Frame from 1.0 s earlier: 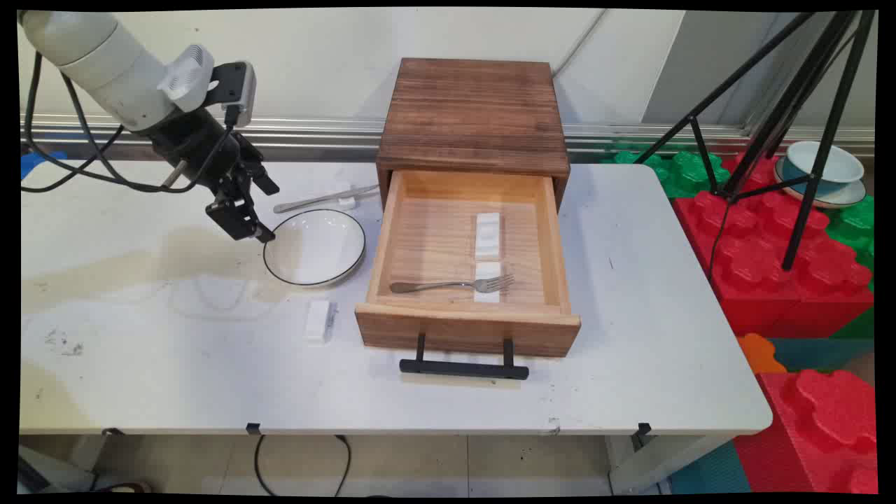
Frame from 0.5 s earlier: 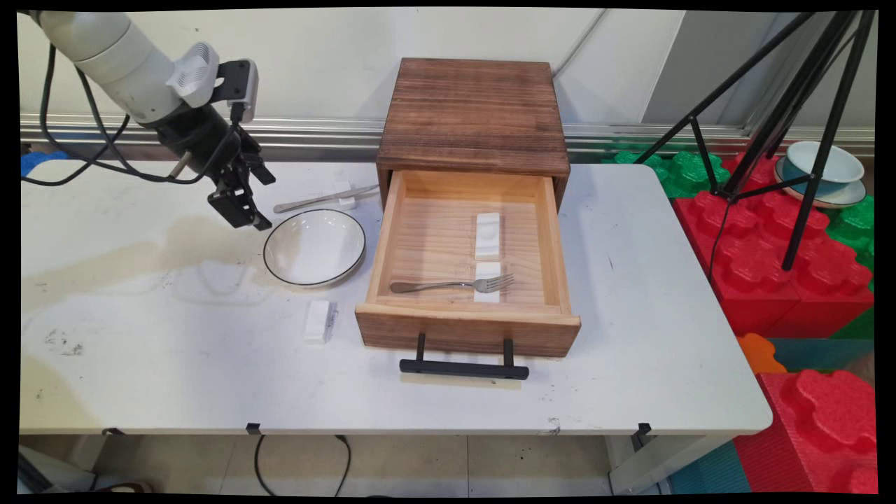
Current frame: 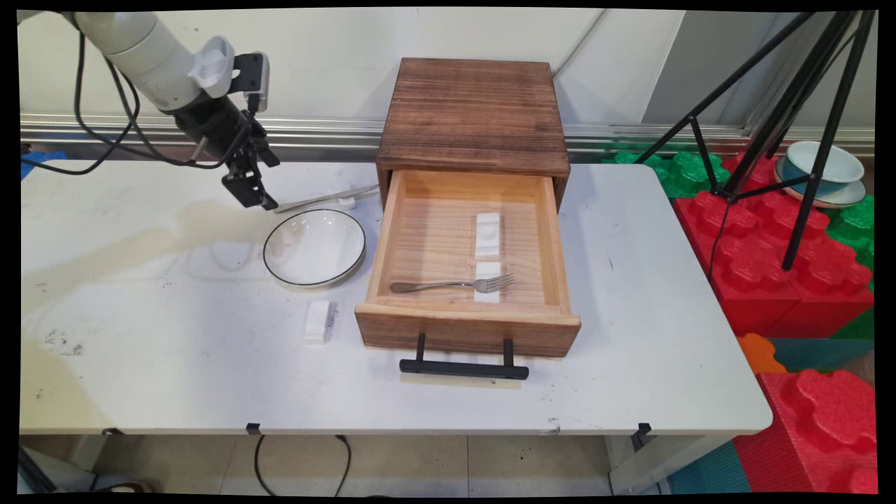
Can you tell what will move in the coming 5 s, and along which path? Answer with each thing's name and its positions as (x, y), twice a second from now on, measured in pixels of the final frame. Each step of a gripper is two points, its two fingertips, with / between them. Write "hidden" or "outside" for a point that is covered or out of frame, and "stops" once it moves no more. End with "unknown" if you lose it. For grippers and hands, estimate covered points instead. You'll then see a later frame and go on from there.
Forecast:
silver table knife: (329, 197) (329, 197) (329, 197) (329, 197) (329, 197) (329, 197) (329, 197) (330, 195) (329, 194) (323, 192) (313, 190)
black robot gripper: (274, 207)/(277, 164) (283, 194)/(286, 154) (290, 188)/(293, 148) (299, 193)/(301, 157) (308, 201)/(310, 165) (315, 207)/(318, 172) (321, 210)/(324, 179) (325, 202)/(326, 190) (325, 200)/(325, 192) (320, 199)/(320, 190) (310, 197)/(311, 189)

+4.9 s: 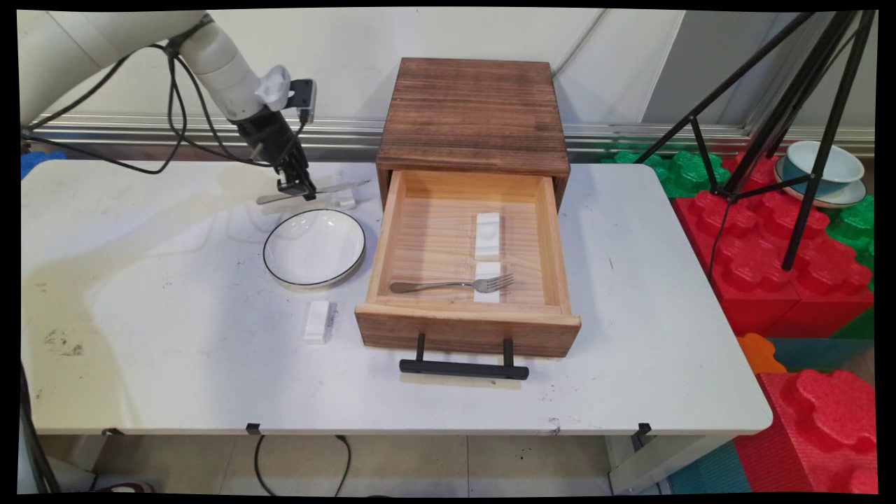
silver table knife: (314, 190) (306, 189) (298, 188) (320, 180) (351, 166) (394, 153) (439, 154) (466, 172) (475, 197) (472, 212) (468, 223)
black robot gripper: (311, 197)/(312, 189) (304, 196)/(305, 187) (297, 195)/(298, 185) (317, 188)/(319, 179) (347, 176)/(349, 166) (389, 164)/(391, 153) (432, 165)/(434, 154) (460, 182)/(462, 172) (470, 206)/(470, 196) (468, 220)/(469, 210) (464, 230)/(465, 221)

